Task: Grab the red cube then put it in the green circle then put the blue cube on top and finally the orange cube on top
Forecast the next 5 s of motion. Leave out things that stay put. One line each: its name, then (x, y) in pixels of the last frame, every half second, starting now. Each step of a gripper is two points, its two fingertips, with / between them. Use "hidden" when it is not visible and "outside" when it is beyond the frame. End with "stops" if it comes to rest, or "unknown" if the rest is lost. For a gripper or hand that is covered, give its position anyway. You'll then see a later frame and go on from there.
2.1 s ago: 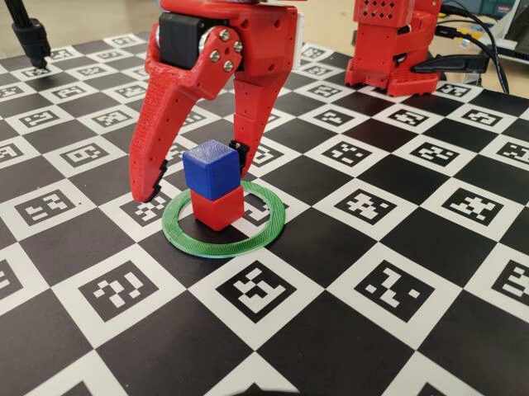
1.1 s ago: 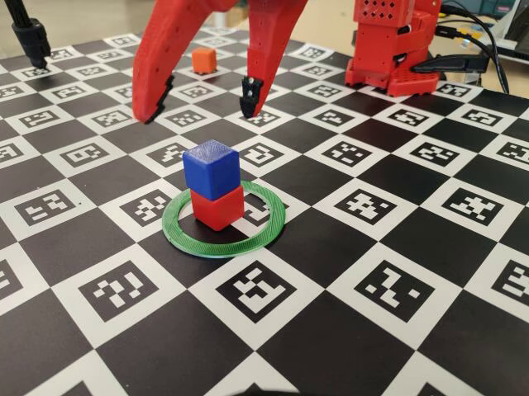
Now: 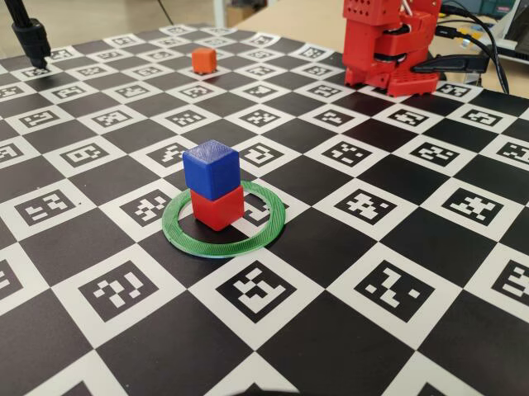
orange cube: (204, 60) (204, 60) (204, 60) (204, 60) (204, 60) (204, 60) (204, 60) (204, 60) (205, 60) (206, 59) (206, 47)
red robot gripper: outside outside (169, 18)/(215, 16) (171, 39)/(213, 35) (177, 60)/(217, 54) (179, 68)/(218, 62) (182, 69)/(218, 62) (187, 71)/(215, 62) (194, 72)/(213, 62) (202, 73)/(213, 62) (201, 60)/(213, 51)

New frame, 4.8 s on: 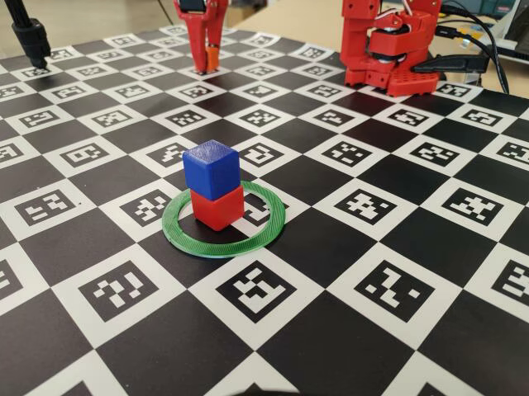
orange cube: (207, 59) (205, 30) hidden hidden hidden hidden (215, 54) (226, 83) (230, 104) (223, 112) (215, 120)
red robot gripper: (203, 73)/(213, 62) (199, 42)/(212, 34) outside outside outside outside (187, 75)/(238, 69) (199, 106)/(250, 97) (203, 128)/(254, 116) (195, 136)/(248, 124) (188, 144)/(241, 131)

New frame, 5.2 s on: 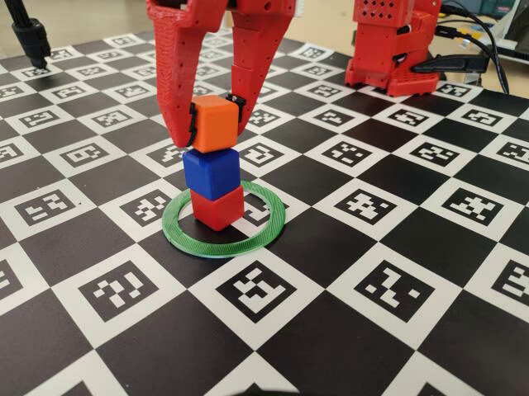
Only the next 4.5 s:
red robot gripper: (185, 147)/(238, 134) (158, 143)/(234, 131) (131, 138)/(237, 129) (132, 116)/(240, 112) (144, 35)/(247, 50) outside outside (275, 44)/(271, 45) (298, 75)/(293, 76) (321, 106)/(315, 106)

